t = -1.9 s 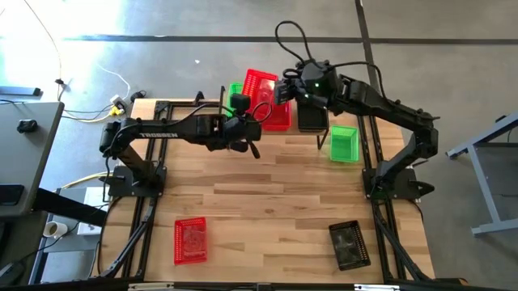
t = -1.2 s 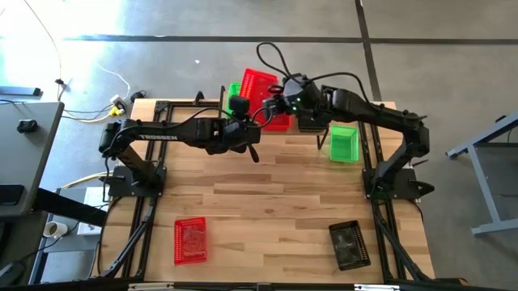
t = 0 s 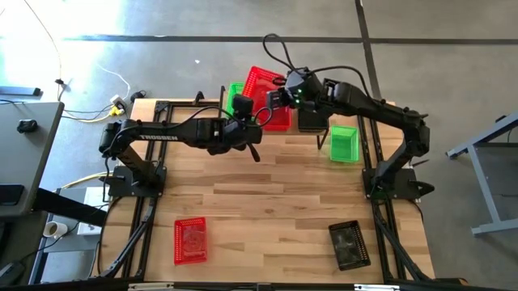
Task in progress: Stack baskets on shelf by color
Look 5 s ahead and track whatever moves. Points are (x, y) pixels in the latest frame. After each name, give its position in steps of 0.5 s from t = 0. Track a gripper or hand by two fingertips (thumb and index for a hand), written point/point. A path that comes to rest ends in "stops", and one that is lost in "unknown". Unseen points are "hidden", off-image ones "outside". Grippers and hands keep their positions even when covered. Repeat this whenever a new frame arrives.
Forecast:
red plastic basket: (261, 90) (265, 94) (269, 95) (275, 90) (278, 88) (275, 103) stops
robot's left gripper: (251, 112)/(251, 112) (255, 115)/(255, 115) (259, 117)/(258, 124) (253, 108)/(253, 119) (237, 87)/(240, 98) (226, 77)/(231, 89) stops
robot's right gripper: (273, 92)/(278, 92) (278, 95)/(279, 94) (282, 90)/(282, 90) (289, 79)/(289, 79) (291, 85)/(291, 85) (287, 99)/(287, 99) (286, 101)/(286, 101) (288, 99)/(288, 99) (285, 95)/(289, 95) (286, 93)/(290, 93) (285, 86)/(289, 87)

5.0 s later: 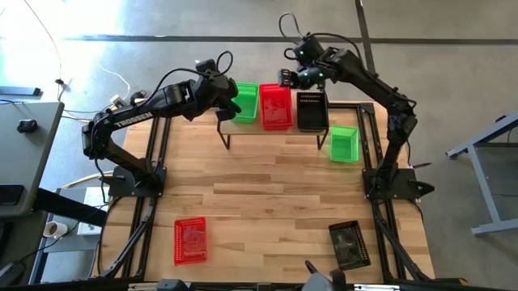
red plastic basket: (276, 105) (276, 105) (276, 105) (276, 105) (276, 104) (276, 101) (276, 98) (276, 92) (277, 91) (276, 87) (271, 88)
human hand: outside outside outside (318, 283)/(321, 267) (315, 278)/(318, 263) (318, 275)/(321, 260) (322, 272)/(325, 257) (326, 269)/(330, 255) outside outside outside
robot's left gripper: (226, 77)/(231, 89) (226, 77)/(231, 89) (221, 81)/(228, 91) (217, 87)/(226, 96) (217, 87)/(226, 96) (217, 87)/(226, 96) (217, 87)/(226, 96) (217, 87)/(226, 96) (218, 88)/(226, 96) (219, 89)/(228, 98) (242, 94)/(247, 105)
robot's right gripper: (285, 86)/(289, 87) (284, 68)/(287, 66) (284, 73)/(285, 69) (279, 83)/(280, 77) (281, 89)/(281, 82) (281, 86)/(282, 83) (283, 80)/(283, 80) (287, 75)/(287, 75) (290, 74)/(290, 74) (290, 75)/(290, 75) (287, 76)/(287, 76)

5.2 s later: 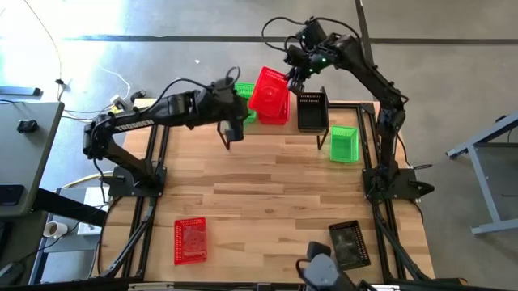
red plastic basket: (269, 91) (268, 92) (266, 94) (265, 96) (264, 95) (265, 95) (272, 96) (274, 99) (275, 101) stops
robot's left gripper: (248, 101)/(250, 113) (254, 102)/(254, 114) (254, 110)/(254, 122) (252, 113)/(251, 118) (253, 117)/(253, 117) (259, 116)/(259, 116) (266, 114)/(266, 114) (267, 119)/(267, 119) stops
robot's right gripper: (284, 79)/(284, 79) (283, 81)/(283, 81) (281, 82)/(281, 82) (279, 85)/(279, 85) (279, 82)/(280, 80) (290, 64)/(297, 58) (301, 57)/(309, 51) (301, 61)/(309, 55) stops

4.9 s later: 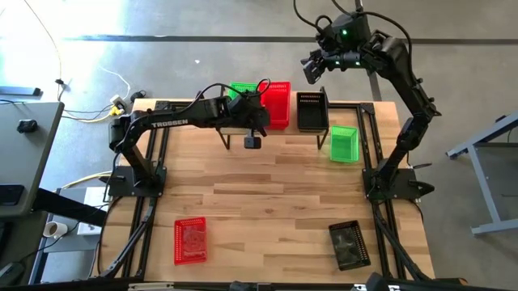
robot's left gripper: (268, 122)/(268, 122) (269, 120)/(269, 125) (271, 118)/(271, 125) (274, 136)/(273, 143) (274, 130)/(274, 136) (272, 132)/(271, 138) (261, 123)/(260, 129) (245, 119)/(246, 126) (229, 140)/(230, 146) (224, 171)/(225, 178) (219, 188)/(219, 194)
robot's right gripper: (301, 62)/(309, 55) (301, 62)/(309, 55) (302, 63)/(309, 57) (302, 63)/(310, 57) (302, 64)/(310, 57) (305, 79)/(312, 73) (299, 116)/(305, 108) (313, 164)/(317, 155) (332, 208)/(333, 197) (344, 241)/(343, 229) (354, 264)/(352, 253)

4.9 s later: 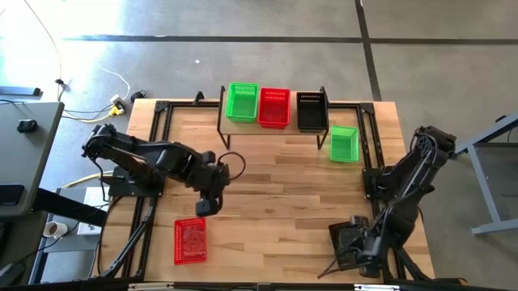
black plastic basket: (349, 245) (349, 245) (348, 244) (347, 242) (346, 240) (330, 225) (312, 184) (311, 132) (315, 105) stops
robot's left gripper: (219, 187)/(220, 193) (218, 191)/(218, 197) (218, 190)/(218, 197) (218, 190)/(218, 197) (218, 189)/(219, 196) (219, 188)/(219, 194) (223, 176)/(223, 183) (225, 164)/(225, 170) stops
robot's right gripper: (353, 261)/(351, 250) (352, 271)/(350, 260) (351, 273)/(349, 262) (356, 271)/(355, 260) (354, 264)/(354, 262) (330, 250)/(330, 250) (310, 204)/(310, 204) (309, 153)/(309, 153) (318, 124)/(318, 124) stops

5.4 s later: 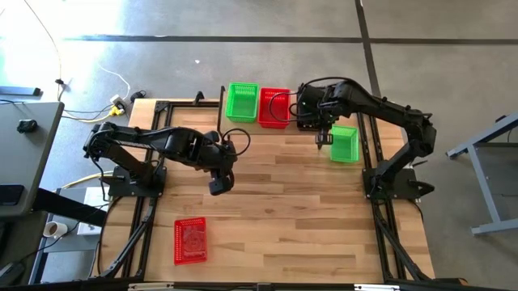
robot's left gripper: (228, 164)/(229, 170) (228, 165)/(229, 171) (228, 165)/(229, 171) (228, 165)/(229, 171) (228, 167)/(228, 173) (217, 195)/(217, 202) (196, 228)/(196, 236) (192, 256)/(192, 265) (191, 265)/(190, 274) (192, 261)/(192, 269) (194, 263)/(194, 263)
robot's right gripper: (317, 124)/(317, 123) (318, 125)/(319, 118) (320, 124)/(323, 117) (318, 118)/(322, 111) (319, 114)/(323, 107) (312, 120)/(317, 113) (315, 126)/(318, 118) stops

